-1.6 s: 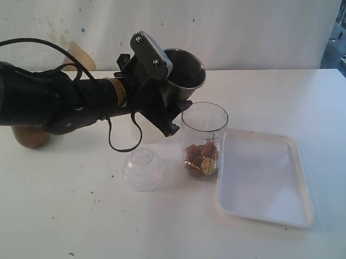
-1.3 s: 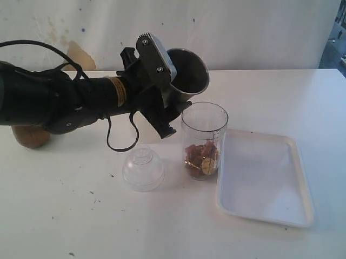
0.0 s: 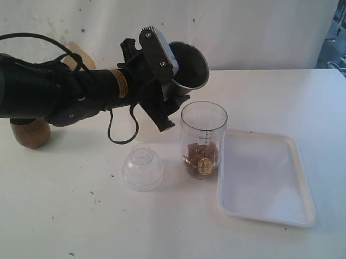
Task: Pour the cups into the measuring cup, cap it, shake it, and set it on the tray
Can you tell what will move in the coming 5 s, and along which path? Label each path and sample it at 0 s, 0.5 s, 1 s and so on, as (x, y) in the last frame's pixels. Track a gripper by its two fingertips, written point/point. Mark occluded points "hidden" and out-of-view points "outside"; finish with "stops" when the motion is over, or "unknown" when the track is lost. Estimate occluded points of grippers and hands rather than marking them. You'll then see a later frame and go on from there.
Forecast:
steel cup: (177, 75) (177, 75) (176, 75) (176, 76) (178, 75) (179, 75) (181, 73) (182, 71) (179, 68) (176, 65) (173, 62)
robot's left gripper: (171, 64)/(187, 97) (172, 63)/(185, 97) (172, 58)/(186, 92) (176, 60)/(184, 96) (181, 54)/(186, 92) (184, 53)/(185, 90) (188, 50)/(185, 88) (191, 46)/(186, 84) (182, 42)/(186, 80) (167, 60)/(192, 80) (171, 61)/(200, 69)

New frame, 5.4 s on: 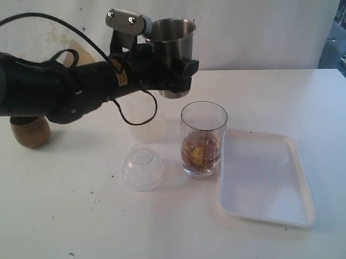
steel cup: (172, 58) (97, 13) (87, 74) (83, 109) (83, 115) stops
robot's left gripper: (167, 54)/(197, 64) outside/(119, 7) (73, 90)/(102, 97) (81, 112)/(107, 118) (74, 108)/(111, 116) (71, 97)/(109, 106) (59, 59)/(103, 70) (84, 47)/(127, 68) (115, 133)/(149, 146) (131, 143)/(163, 153) (129, 148)/(161, 158)

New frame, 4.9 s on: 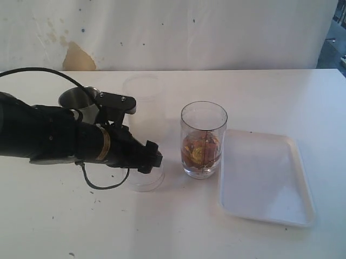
clear domed lid: (143, 168) (149, 171) (147, 149) (172, 115) (199, 106) (204, 106) stops
robot's left gripper: (128, 149)/(160, 159) (142, 149)/(162, 155) (137, 137)/(156, 142) (156, 56)/(181, 63) (195, 81)/(217, 89) (201, 84)/(222, 92) (201, 84)/(223, 94) (199, 69)/(228, 80) (214, 69)/(214, 69) (216, 87)/(216, 87) (215, 84)/(215, 84)

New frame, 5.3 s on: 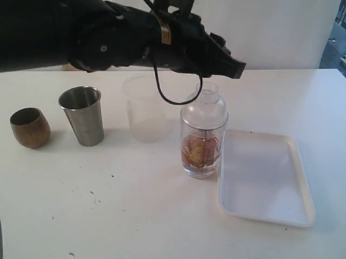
robot's left gripper: (207, 48)/(228, 57) outside (38, 100)/(38, 100) (40, 131)/(40, 131) outside outside stops
robot's right gripper: outside outside outside outside outside outside outside outside outside outside (336, 124)/outside

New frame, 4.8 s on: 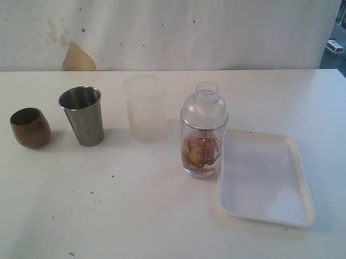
clear domed lid: (204, 106) (204, 106) (204, 106) (202, 106) (199, 91) (195, 65) (190, 39) (178, 45) (178, 42) (170, 50) (167, 53)
clear measuring shaker cup: (203, 140) (203, 140) (203, 140) (201, 139) (201, 123) (203, 93) (204, 63) (196, 60) (200, 55) (195, 55) (193, 54)
robot's right gripper: outside (238, 144)/(284, 119) (199, 152)/(230, 129) (176, 148)/(204, 124) (178, 138)/(204, 118) (183, 73)/(211, 52) (187, 62)/(210, 34) (180, 74)/(195, 41) (185, 67)/(198, 33) (182, 73)/(189, 37) (184, 73)/(187, 37)

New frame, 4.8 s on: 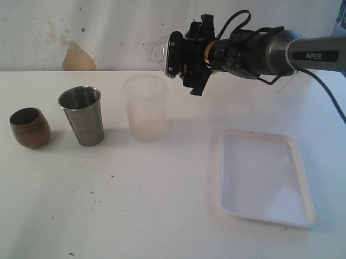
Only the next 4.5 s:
clear measuring shaker cup: (194, 56) (193, 52) (193, 48) (192, 45) (191, 43) (190, 41) stops
robot's right gripper: (183, 73)/(188, 37) (184, 68)/(185, 32) (186, 69)/(181, 33) (187, 64)/(179, 29) (186, 63)/(175, 29) (184, 62)/(172, 28) stops

